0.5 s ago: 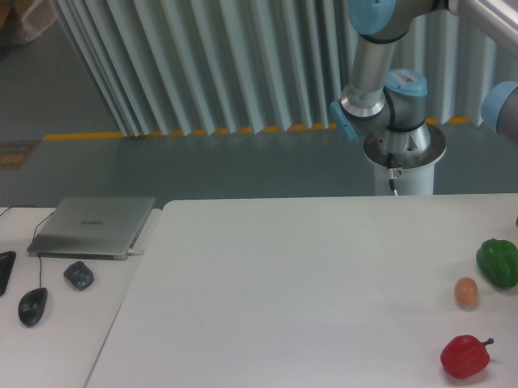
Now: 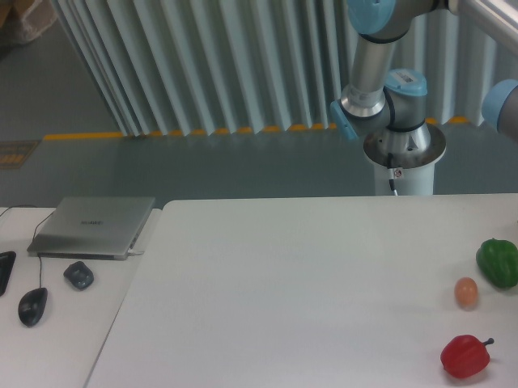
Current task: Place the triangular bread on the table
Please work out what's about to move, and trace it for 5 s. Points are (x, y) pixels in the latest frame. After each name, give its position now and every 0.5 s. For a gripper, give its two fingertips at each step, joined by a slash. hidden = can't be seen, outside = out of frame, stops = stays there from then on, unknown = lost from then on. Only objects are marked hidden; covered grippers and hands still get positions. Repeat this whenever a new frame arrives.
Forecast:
gripper: outside outside outside outside outside outside outside outside outside outside outside/(505, 279)

